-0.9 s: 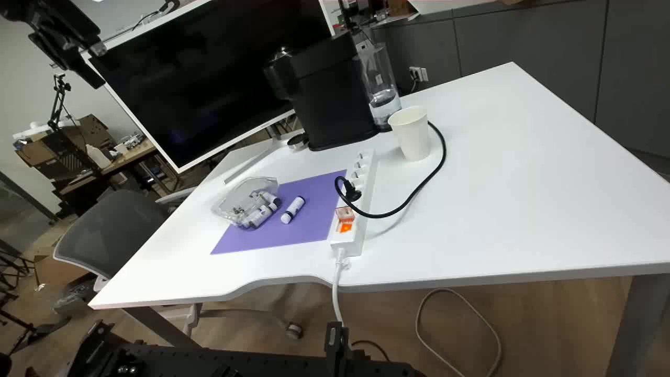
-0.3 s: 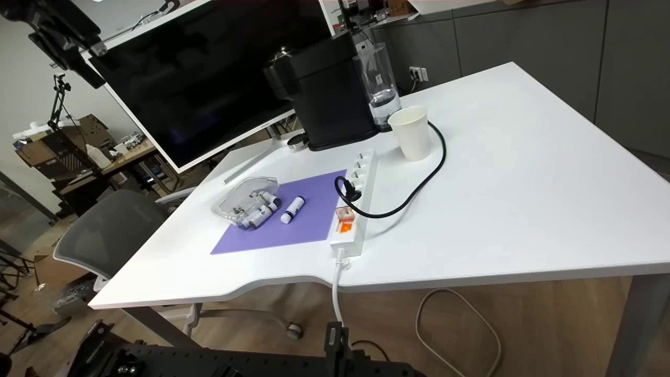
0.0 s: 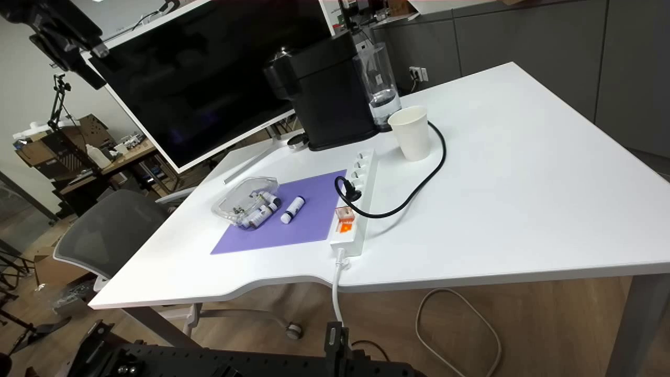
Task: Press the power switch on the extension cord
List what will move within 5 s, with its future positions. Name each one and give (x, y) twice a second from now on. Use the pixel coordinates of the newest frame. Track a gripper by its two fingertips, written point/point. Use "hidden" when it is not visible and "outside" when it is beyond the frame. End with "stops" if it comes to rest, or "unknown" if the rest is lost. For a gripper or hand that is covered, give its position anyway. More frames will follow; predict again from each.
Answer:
gripper: (119, 70)/(103, 85) (173, 96)/(149, 108) (247, 127)/(213, 137) (251, 134)/(217, 143) (273, 156)/(239, 168) (302, 191)/(287, 196) (321, 214)/(321, 214) (333, 218)/(333, 219) (343, 220)/(343, 220) (346, 223)/(346, 223) (345, 225)/(344, 225)

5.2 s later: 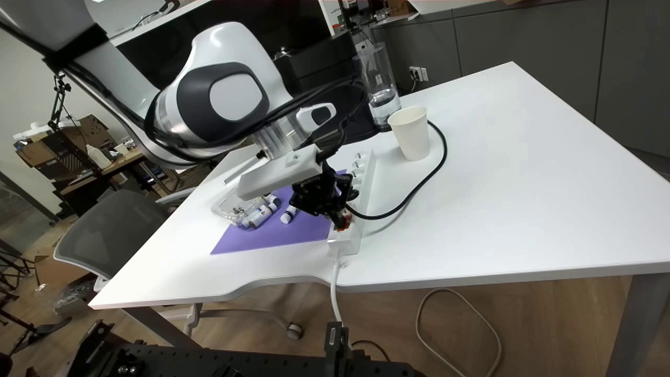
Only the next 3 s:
white power strip with orange switch: (352, 202) (351, 201) (346, 201) (338, 201) stops
black power cable with plug: (403, 197) (403, 196) (398, 195) (386, 196) stops
gripper: (344, 225)/(344, 225) (348, 225)/(348, 225) (342, 224)/(342, 224) (322, 226)/(322, 226) (316, 229)/(316, 229) (302, 192)/(302, 192) (257, 127)/(239, 137)

